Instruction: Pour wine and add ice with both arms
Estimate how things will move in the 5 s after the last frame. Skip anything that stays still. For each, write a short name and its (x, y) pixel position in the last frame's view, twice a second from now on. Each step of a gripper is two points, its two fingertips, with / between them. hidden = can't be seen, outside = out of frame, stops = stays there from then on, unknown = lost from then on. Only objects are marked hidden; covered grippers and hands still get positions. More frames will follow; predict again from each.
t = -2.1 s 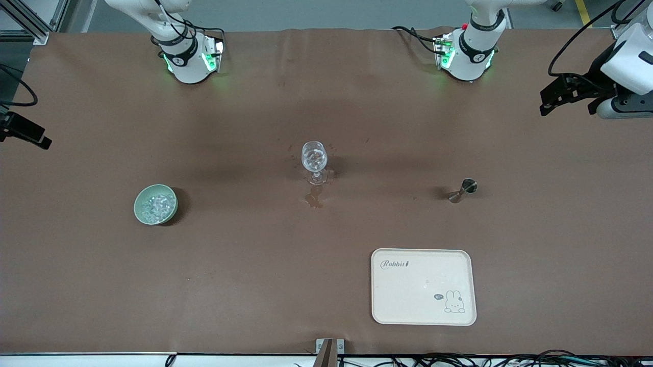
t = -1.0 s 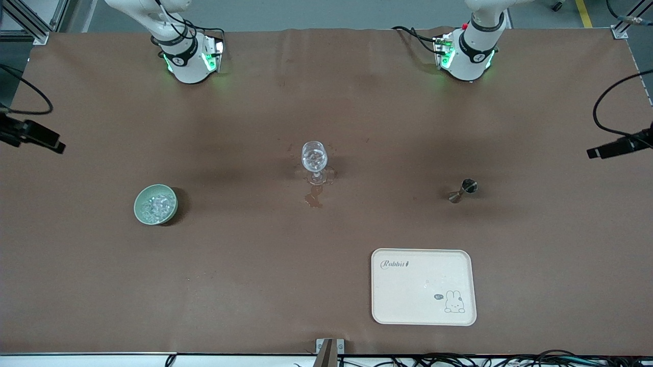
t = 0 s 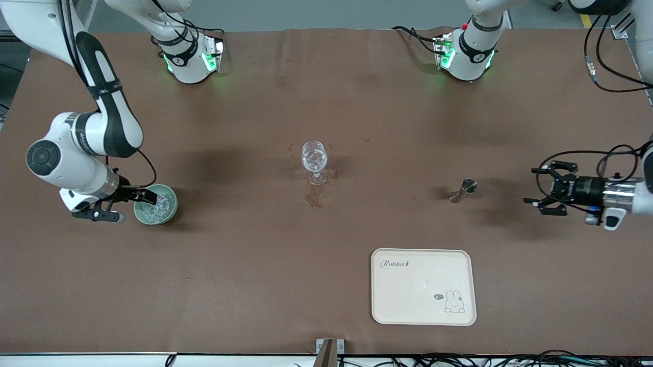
steel jigger: (463, 191) (463, 191) (463, 191) (463, 191) (463, 191) (461, 191) (457, 189) (453, 188) (446, 186) (425, 180) (384, 159)
clear ice cube: (160, 203) (160, 203) (160, 203) (160, 203) (160, 203) (160, 203) (118, 185) (71, 164) (32, 148) stops
robot's left gripper: (525, 199)/(532, 172) (490, 198)/(499, 173) (472, 202)/(478, 180) (460, 202)/(466, 181) (457, 198)/(462, 181) (456, 196)/(460, 182) (455, 193)/(457, 184) (452, 191)/(454, 185) (439, 189)/(441, 183) (419, 183)/(421, 178) (379, 164)/(383, 158)
robot's right gripper: (126, 198)/(152, 201) (143, 201)/(162, 203) (148, 201)/(163, 202) (149, 200)/(164, 201) (152, 200)/(162, 201) (154, 199)/(160, 200) (138, 199)/(145, 200) (74, 171)/(83, 172) (31, 141)/(41, 143) stops

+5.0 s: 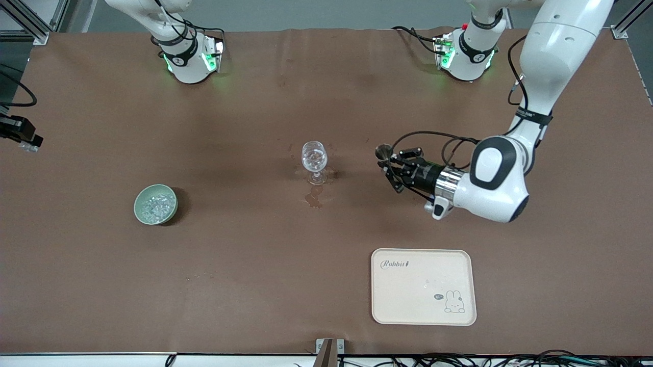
steel jigger: (383, 158) (356, 148) (335, 141) (330, 140) (326, 140) (325, 141) (324, 143) (326, 145) (334, 152) (370, 185) (424, 233)
clear ice cube: (30, 147) (32, 147) (34, 147) (34, 147) (34, 147) (33, 147) (33, 147) (35, 147) (44, 147) (104, 139) (210, 134)
robot's left gripper: (379, 163)/(382, 157) (353, 152)/(356, 146) (336, 146)/(339, 139) (331, 143)/(333, 136) (330, 144)/(332, 138) (331, 144)/(332, 137) (331, 146)/(332, 139) (330, 147)/(331, 141) (337, 152)/(339, 145) (372, 192)/(374, 185) (423, 241)/(423, 233)
robot's right gripper: (30, 141)/(40, 143) (32, 141)/(42, 142) (34, 141)/(44, 142) (34, 141)/(44, 142) (33, 141)/(44, 142) (33, 141)/(43, 142) (33, 141)/(43, 142) (33, 141)/(43, 142) (35, 141)/(45, 142) (101, 137)/(111, 138) (208, 122)/(217, 124)

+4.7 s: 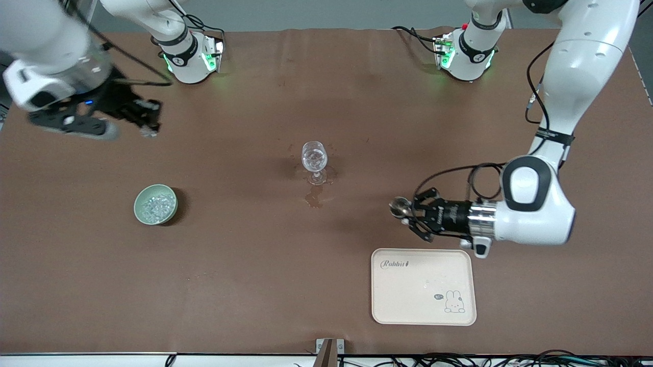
steel jigger: (399, 210) (445, 253) (453, 269) (457, 281) (452, 278) stops
clear ice cube: (149, 131) (262, 136) (292, 146) (314, 155) (315, 158) stops
robot's left gripper: (397, 217)/(398, 210) (440, 261)/(439, 254) (456, 289)/(452, 282) (451, 288)/(448, 281) (446, 286)/(443, 279) (454, 293)/(443, 269) (464, 290)/(454, 261) (479, 280)/(479, 251) (495, 260)/(514, 242) (531, 210)/(566, 196) (550, 161)/(592, 152)
robot's right gripper: (150, 127)/(160, 128) (258, 129)/(267, 131) (297, 142)/(305, 144) (303, 145)/(310, 147) (305, 147)/(312, 148) (305, 148)/(312, 149) (303, 148)/(314, 150) (299, 148)/(318, 152) (234, 161)/(270, 170) (105, 157)/(145, 168) (6, 145)/(51, 152)

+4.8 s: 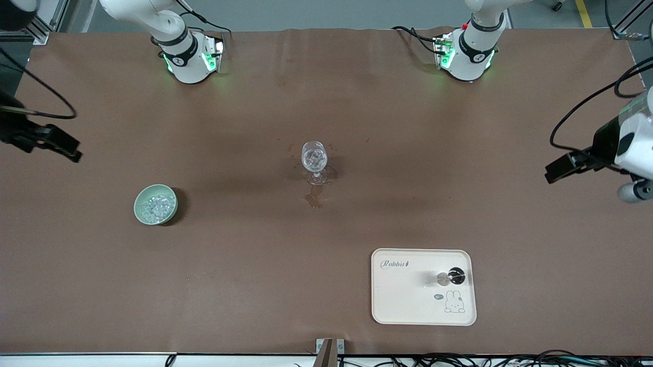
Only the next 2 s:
robot's left gripper: (548, 180)/(589, 168) (551, 133)/(594, 126) (543, 114)/(584, 110) (538, 110)/(580, 107) (537, 113)/(580, 110)
robot's right gripper: (36, 149)/(79, 158) outside/(27, 144) outside/(42, 135) stops

